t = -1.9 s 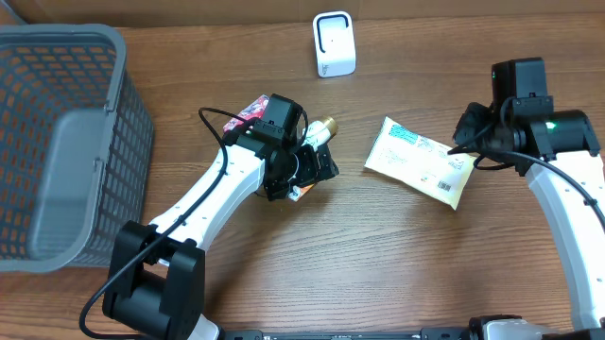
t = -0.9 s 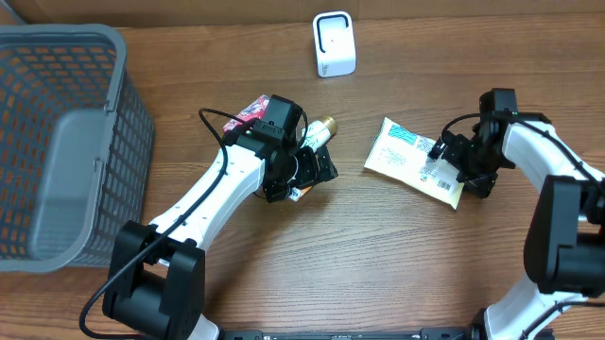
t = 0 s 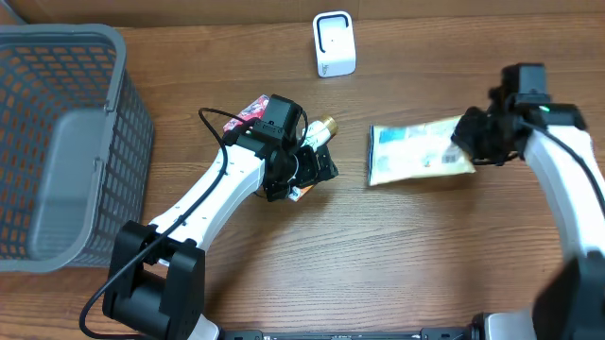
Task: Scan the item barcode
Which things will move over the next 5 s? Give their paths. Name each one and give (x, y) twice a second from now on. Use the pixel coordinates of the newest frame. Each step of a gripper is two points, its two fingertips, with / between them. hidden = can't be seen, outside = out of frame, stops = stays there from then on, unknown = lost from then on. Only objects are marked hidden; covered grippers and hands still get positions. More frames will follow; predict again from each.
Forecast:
pale yellow snack bag: (422, 151) (492, 181) (468, 189) (400, 180) (389, 187) (382, 194) (393, 195) (431, 195) stops
robot's left gripper: (295, 189)/(334, 173) (295, 188)/(335, 173) (304, 180)/(329, 170) (348, 169)/(348, 169) (371, 183)/(371, 183) (375, 182)/(375, 182) (313, 142)/(313, 142) (279, 135)/(279, 135) (271, 144)/(279, 141) (259, 153)/(282, 145) (257, 158)/(283, 148)
robot's right gripper: (456, 140)/(456, 140) (526, 172)/(526, 172) (491, 172)/(491, 172) (422, 166)/(422, 166) (382, 154)/(393, 159) (342, 146)/(365, 157) (333, 139)/(357, 151) (374, 131)/(413, 148) (410, 160)/(455, 169) (380, 201)/(425, 196) (385, 199)/(426, 196)

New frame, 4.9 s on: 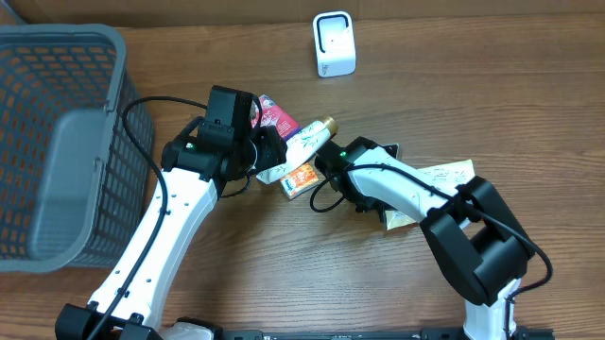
pale yellow snack bag: (431, 195) (444, 198) (399, 183) (363, 173) (387, 184) (405, 196) (407, 199) (403, 199) (392, 187) (379, 78) (355, 21)
robot's right gripper: (384, 201)/(426, 198) (412, 190)/(430, 191) (389, 172)/(389, 172) (322, 136)/(322, 136) (402, 156)/(422, 165) (432, 141)/(474, 151) (395, 177)/(427, 198) (391, 189)/(409, 207) (393, 178)/(394, 179) (380, 72)/(381, 73) (362, 16)/(363, 17)

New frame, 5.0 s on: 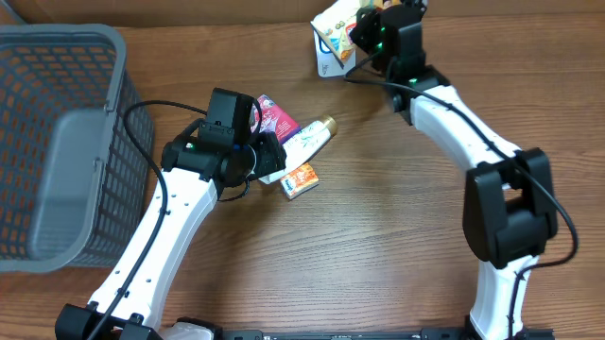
pale yellow snack bag: (355, 21) (352, 21) (358, 20) (364, 19) (520, 14) hidden hidden hidden hidden hidden hidden
robot's left gripper: (255, 165)/(282, 155) (255, 165)/(282, 155) (255, 165)/(282, 155) (255, 164)/(282, 154) (255, 165)/(282, 154) (255, 165)/(282, 154) (254, 165)/(283, 154) (245, 164)/(274, 151) (210, 169)/(244, 148) (197, 181)/(231, 158) (196, 186)/(231, 162)
robot's right gripper: (362, 16)/(363, 17) (356, 21)/(357, 21) (365, 10)/(366, 11) (367, 14)/(369, 14) (557, 9)/(558, 11) outside outside (534, 46)/(552, 83) (347, 99)/(379, 121) (290, 125)/(317, 144) (302, 148)/(325, 164)

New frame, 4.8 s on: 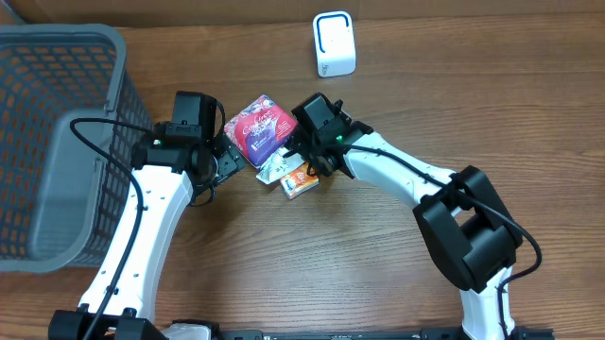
white tube with gold cap: (297, 150) (297, 155) (297, 160) (299, 164) (326, 168) (347, 168) (352, 166) (356, 165) (383, 146) (385, 136) (374, 124)
small orange packet: (300, 181) (304, 185) (308, 188) (310, 190) (332, 201) (347, 210) (349, 211) (353, 213) stops
robot's right gripper: (293, 141)/(317, 157) (324, 158)/(349, 174) (287, 130)/(314, 143) (302, 144)/(326, 155) (334, 155)/(349, 163) (368, 149)/(381, 160) (346, 163)/(357, 170) (352, 165)/(357, 167) (389, 134)/(392, 134) (384, 136)/(387, 136) (376, 124)/(379, 124)

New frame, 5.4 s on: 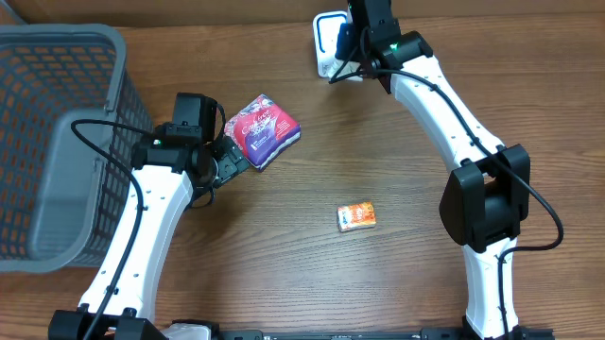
white tube with gold cap: (351, 52) (337, 26) (342, 37) (440, 37) (589, 77) hidden hidden hidden hidden hidden hidden
robot's right gripper: (353, 37)/(355, 38) (342, 14)/(343, 15) (341, 22)/(342, 24) (467, 10)/(469, 12) outside outside outside outside (575, 90)/(589, 130) (363, 76)/(397, 86) (277, 126)/(305, 125)

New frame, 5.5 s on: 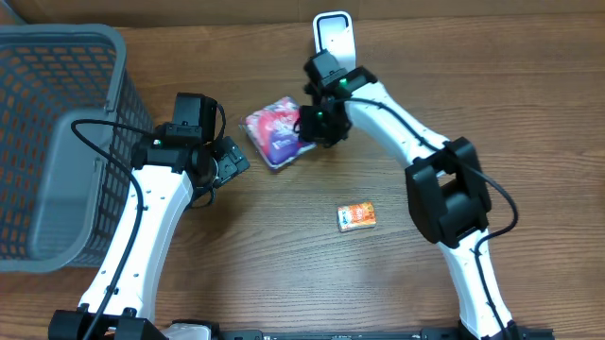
pink and purple Carefree pack: (280, 132) (340, 137) (364, 139) (368, 139) (374, 138) (355, 139) (317, 142) (323, 146) (330, 150) stops
robot's right gripper: (305, 140)/(316, 141) (372, 139)/(413, 143) (335, 141)/(375, 132) (338, 152)/(364, 141) (357, 148)/(362, 146) (347, 135)/(347, 135) (300, 136)/(300, 136) (327, 141)/(345, 147) (380, 122)/(412, 129) (339, 170)/(351, 168) (322, 187)/(328, 186)

